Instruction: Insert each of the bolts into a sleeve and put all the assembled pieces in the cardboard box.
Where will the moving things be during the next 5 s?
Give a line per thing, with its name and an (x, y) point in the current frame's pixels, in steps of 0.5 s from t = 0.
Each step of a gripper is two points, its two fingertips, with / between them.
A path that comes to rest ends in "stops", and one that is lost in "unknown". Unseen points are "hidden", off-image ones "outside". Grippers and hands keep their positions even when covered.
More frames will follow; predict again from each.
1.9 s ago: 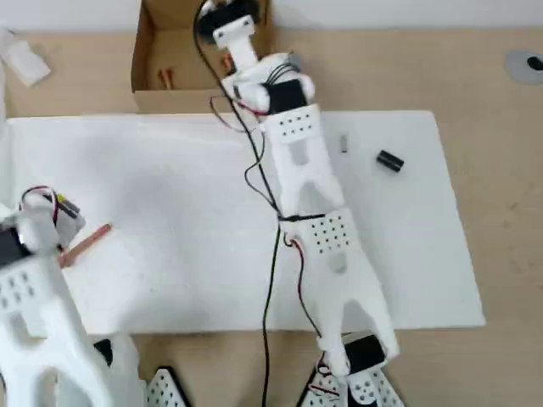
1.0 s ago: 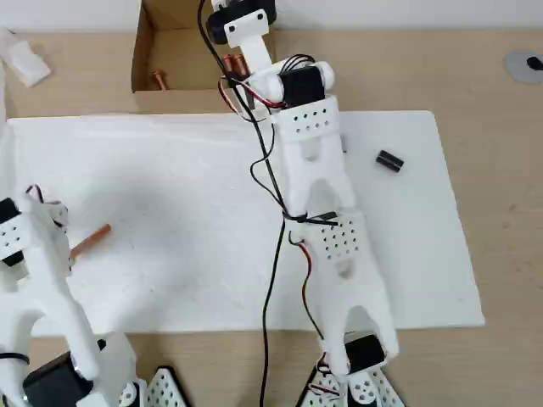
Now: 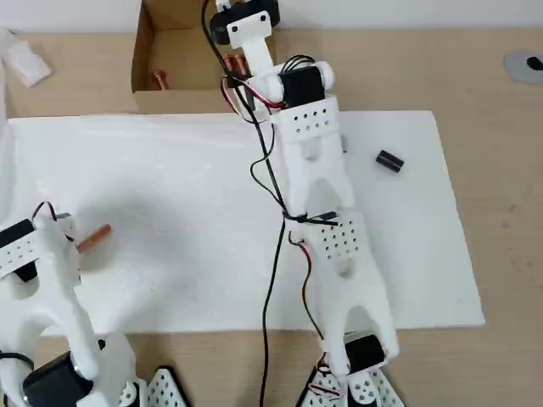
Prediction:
copper bolt: (85, 245) (85, 245) (82, 241) (58, 232) (65, 207) (107, 202) (113, 211) (118, 223) (120, 238) stops
left gripper: (59, 242)/(75, 268) (64, 243)/(78, 270) (65, 237)/(68, 249) (43, 220)/(46, 225) (54, 191)/(68, 188) (99, 183)/(115, 183) (105, 190)/(122, 190) (109, 200)/(126, 200) (111, 216)/(128, 216) stops
right gripper: (248, 87)/(271, 81) (248, 87)/(271, 81) (249, 87)/(272, 81) (298, 84)/(323, 81) (368, 102)/(393, 106) (381, 133)/(405, 141) (386, 142)/(411, 151) (391, 146)/(413, 147) (396, 142)/(411, 124) (394, 152)/(409, 133) (392, 162)/(407, 143)

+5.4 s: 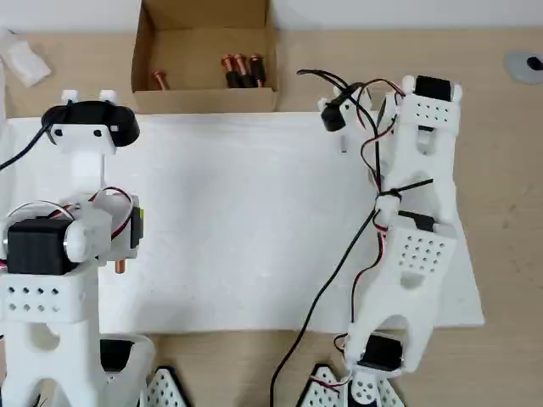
copper bolt: (120, 238) (120, 238) (120, 238) (120, 238) (120, 238) (118, 238) (115, 238) (108, 214) (137, 183) (174, 152) (176, 112)
black sleeve: hidden hidden hidden hidden hidden hidden hidden hidden hidden (321, 165) (298, 181)
left gripper: (111, 216)/(128, 216) (111, 216)/(128, 216) (111, 216)/(128, 216) (111, 216)/(128, 216) (111, 216)/(128, 216) (110, 216)/(127, 216) (106, 215)/(123, 215) (98, 192)/(116, 192) (126, 162)/(145, 162) (163, 133)/(183, 132) (160, 95)/(185, 92)
right gripper: (390, 170)/(405, 150) (389, 172)/(403, 151) (386, 173)/(400, 152) (384, 171)/(397, 152) (385, 169)/(394, 154) (384, 166)/(393, 153) (381, 161)/(390, 148) (395, 111)/(410, 105) (366, 125)/(385, 118) (325, 158)/(347, 148) (288, 186)/(308, 173)

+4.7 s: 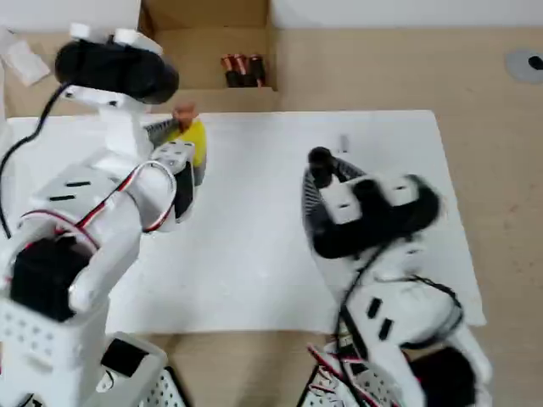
copper bolt: (188, 139) (165, 123) (160, 143) (198, 157) (228, 170) (232, 173) (231, 170) (232, 173) (234, 179) (241, 177) (252, 173)
black sleeve: (321, 165) (280, 182) (247, 190) (237, 200) (238, 203) (238, 203) (238, 203) (238, 203) (239, 203) (244, 196) (254, 186)
left gripper: (177, 121)/(198, 120) (142, 106)/(170, 101) (131, 129)/(160, 120) (175, 142)/(201, 138) (207, 152)/(235, 153) (214, 152)/(241, 155) (212, 146)/(238, 151) (214, 150)/(241, 154) (217, 158)/(244, 162) (197, 158)/(231, 162) (152, 136)/(185, 135)
right gripper: (309, 171)/(332, 159) (269, 188)/(291, 174) (236, 197)/(258, 181) (227, 206)/(247, 189) (228, 208)/(247, 190) (229, 208)/(248, 191) (228, 208)/(246, 190) (228, 209)/(247, 192) (229, 208)/(248, 191) (234, 201)/(254, 186) (243, 189)/(264, 176)

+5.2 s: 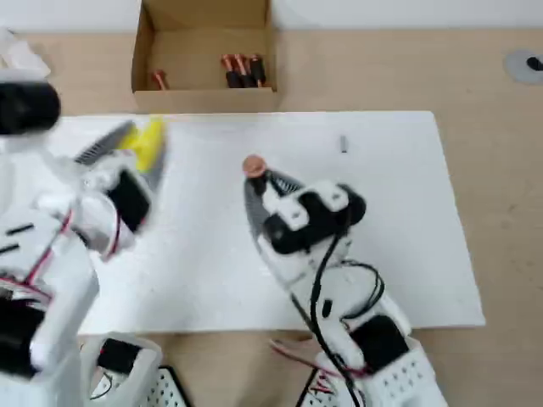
copper bolt: (256, 173) (257, 41) (227, 49) (226, 78) (211, 79) (211, 81) (218, 81) stops
black sleeve: (258, 182) (258, 53) hidden hidden (204, 81) (211, 82) (218, 83) stops
left gripper: (132, 123)/(160, 118) (90, 155)/(110, 154) (96, 192)/(109, 192) (99, 211)/(111, 211) (99, 211)/(111, 211) (102, 218)/(114, 218) (108, 230)/(120, 230) (104, 235)/(115, 233) (108, 242)/(119, 240) (116, 254)/(126, 253) (118, 257)/(128, 255)
right gripper: (246, 184)/(267, 171) (246, 58)/(267, 48) (218, 55)/(236, 48) (216, 82)/(234, 76) (221, 73)/(247, 64) (248, 71)/(277, 63) (308, 90)/(335, 84) (356, 148)/(383, 146) (351, 208)/(379, 206) (341, 247)/(365, 242) (337, 260)/(358, 255)

